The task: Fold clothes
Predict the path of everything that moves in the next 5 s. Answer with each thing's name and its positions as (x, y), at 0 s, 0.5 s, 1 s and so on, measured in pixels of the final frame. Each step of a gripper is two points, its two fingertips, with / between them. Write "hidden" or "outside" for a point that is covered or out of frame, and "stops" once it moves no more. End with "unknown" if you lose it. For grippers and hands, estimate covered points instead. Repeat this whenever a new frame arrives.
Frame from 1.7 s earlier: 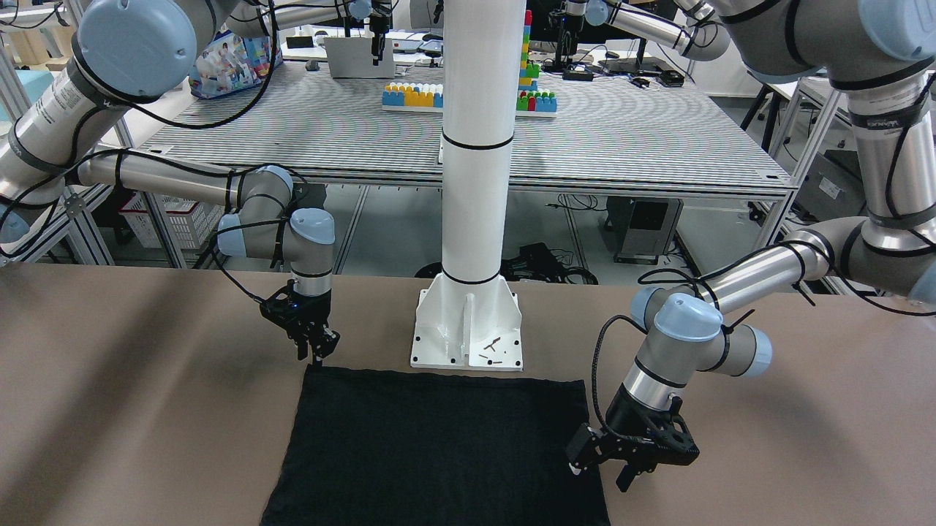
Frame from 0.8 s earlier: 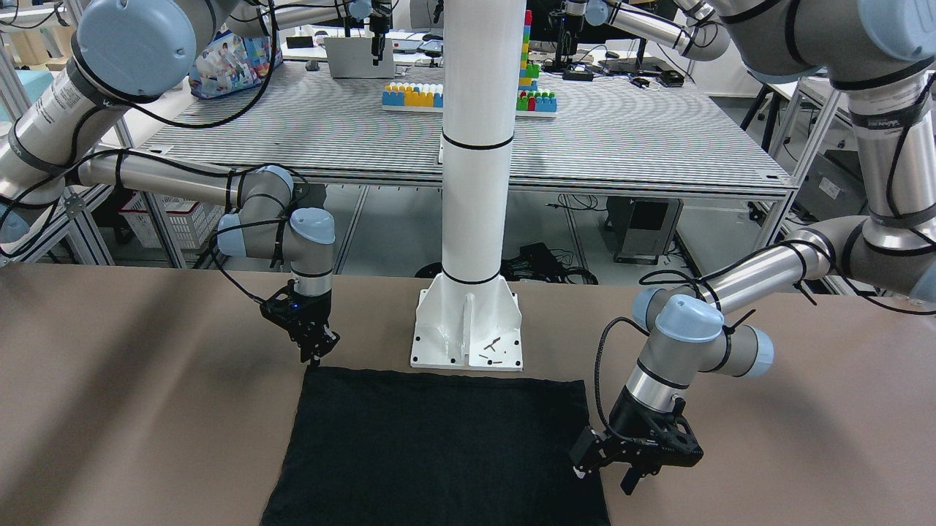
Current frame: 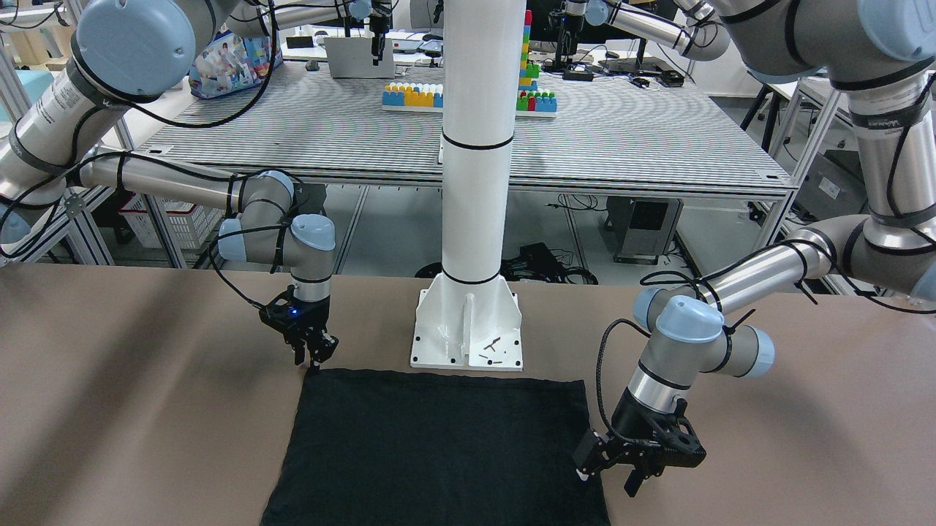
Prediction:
left gripper: (298, 364)/(314, 371) (304, 368)/(314, 373) (311, 371)/(315, 372) (317, 348)/(321, 350) (319, 340)/(324, 342) (320, 340)/(324, 342) (320, 340)/(325, 342) (320, 340)/(325, 342) (320, 340)/(325, 342) (321, 341)/(326, 343) (328, 347)/(334, 349)
right gripper: (582, 478)/(630, 495) (583, 479)/(631, 496) (584, 478)/(632, 493) (591, 443)/(634, 455) (589, 419)/(624, 428) (580, 401)/(608, 407) (572, 382)/(591, 386) (575, 377)/(589, 379) (580, 374)/(590, 376) (586, 374)/(592, 376) (591, 387)/(597, 388)

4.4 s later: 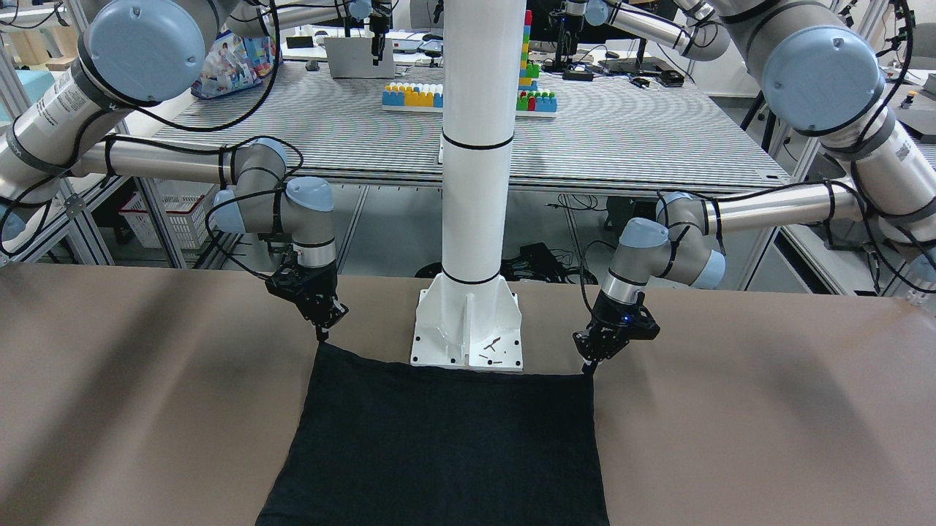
black cloth: (440, 460) (439, 460) (435, 471) (428, 489) (421, 507) (410, 519) (395, 522) (380, 522) (366, 523) (352, 523) (351, 523)

